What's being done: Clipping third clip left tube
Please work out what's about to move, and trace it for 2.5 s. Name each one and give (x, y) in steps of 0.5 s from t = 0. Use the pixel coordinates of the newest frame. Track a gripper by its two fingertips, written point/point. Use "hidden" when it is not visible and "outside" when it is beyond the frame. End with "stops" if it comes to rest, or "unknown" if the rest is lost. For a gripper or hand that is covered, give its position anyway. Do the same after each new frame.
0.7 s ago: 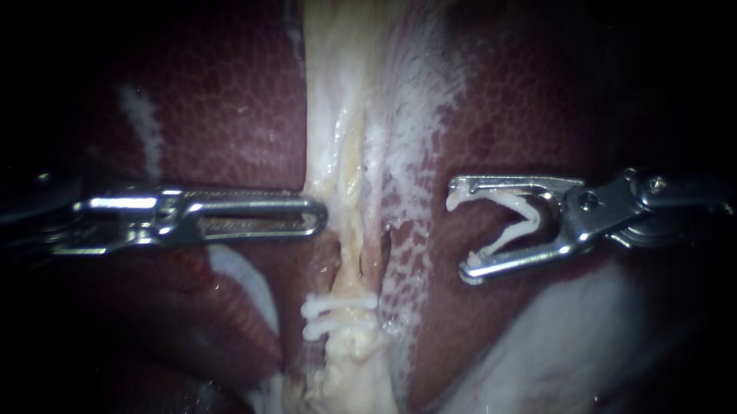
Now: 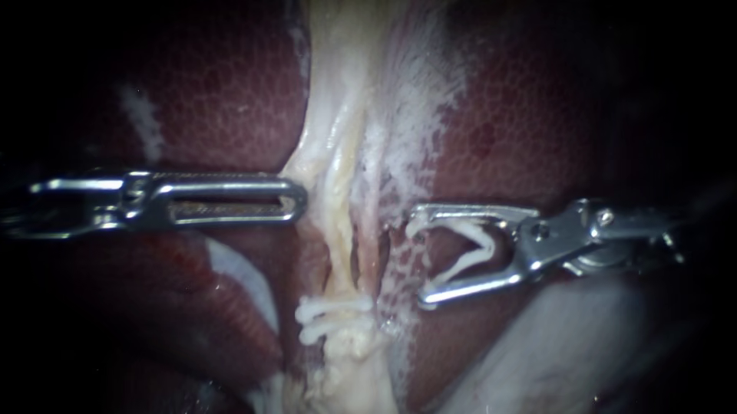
white plastic clip: (456, 247) (392, 266) (354, 289) (329, 295) (313, 272) (303, 258)
yellowish duct tube: (339, 241) (318, 241) (312, 241) (312, 240) (313, 236) (314, 233)
left gripper: (305, 199)/(301, 204) (281, 192)/(277, 197) (276, 193)/(271, 199) stops
right gripper: (411, 214)/(421, 299) (350, 235)/(359, 314) (311, 262)/(319, 342) (284, 269)/(293, 350) (270, 242)/(280, 323) (261, 227)/(272, 307)

